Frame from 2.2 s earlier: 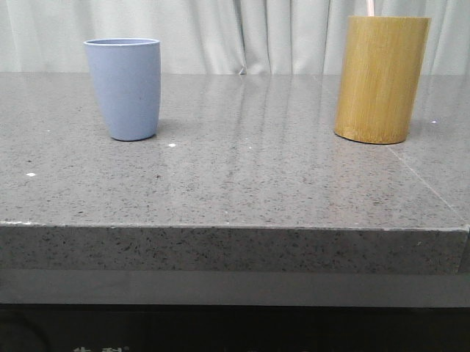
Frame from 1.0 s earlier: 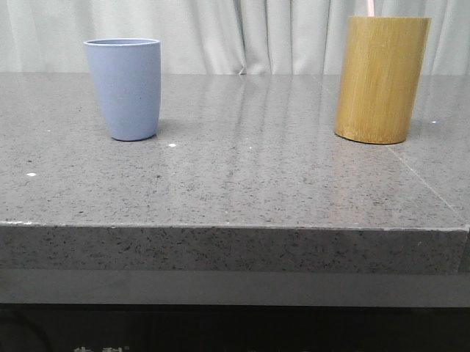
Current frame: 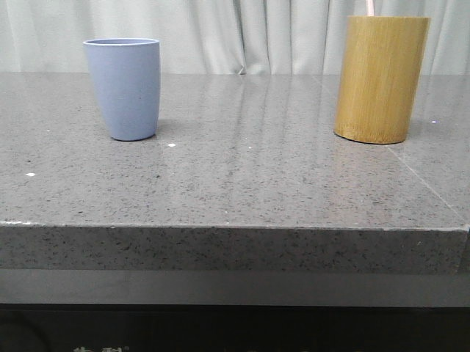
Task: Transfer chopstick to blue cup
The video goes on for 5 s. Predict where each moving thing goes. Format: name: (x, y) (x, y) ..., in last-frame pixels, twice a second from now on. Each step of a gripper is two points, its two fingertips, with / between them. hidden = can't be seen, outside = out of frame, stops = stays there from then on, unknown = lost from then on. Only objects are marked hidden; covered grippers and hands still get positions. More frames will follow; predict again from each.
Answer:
blue cup: (125, 88) (125, 88) (125, 88) (125, 88) (125, 88) (124, 88) (182, 46) (278, 68) (281, 87) stops
black gripper: outside outside outside outside (50, 50)/(128, 48) (82, 63)/(106, 62) (145, 24)/(158, 21) (243, 47)/(263, 44) (245, 42)/(297, 39) outside outside

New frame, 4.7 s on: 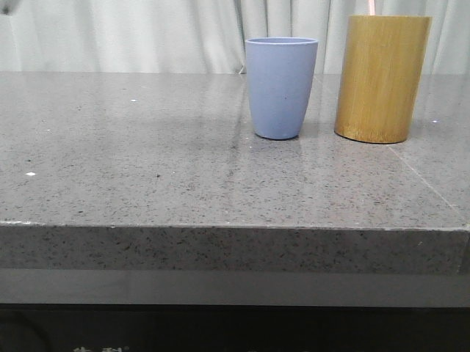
pink chopstick: (373, 43) (373, 43) (373, 43) (373, 43) (373, 43) hidden hidden hidden (267, 38) (263, 41) (261, 41)

